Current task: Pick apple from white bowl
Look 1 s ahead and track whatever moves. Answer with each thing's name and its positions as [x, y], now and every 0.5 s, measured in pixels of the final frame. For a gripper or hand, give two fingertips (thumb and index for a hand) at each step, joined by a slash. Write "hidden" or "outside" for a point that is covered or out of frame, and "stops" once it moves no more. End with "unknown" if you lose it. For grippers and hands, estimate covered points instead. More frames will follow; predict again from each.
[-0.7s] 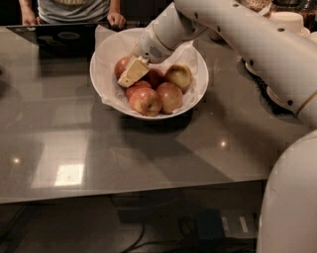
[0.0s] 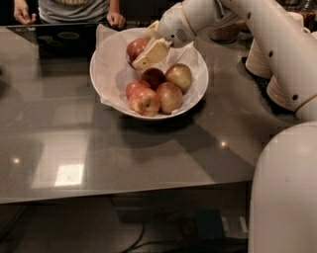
red apple with sticker: [138, 53] [145, 46] [156, 43]
robot gripper: [135, 66]/[137, 42] [143, 59]/[142, 34] [157, 57]/[150, 30]
human hand on the left: [34, 16]/[30, 22] [42, 29]/[28, 41] [45, 29]/[27, 42]
human hand on the right: [111, 24]/[115, 26] [132, 11]/[137, 16] [158, 18]/[164, 19]

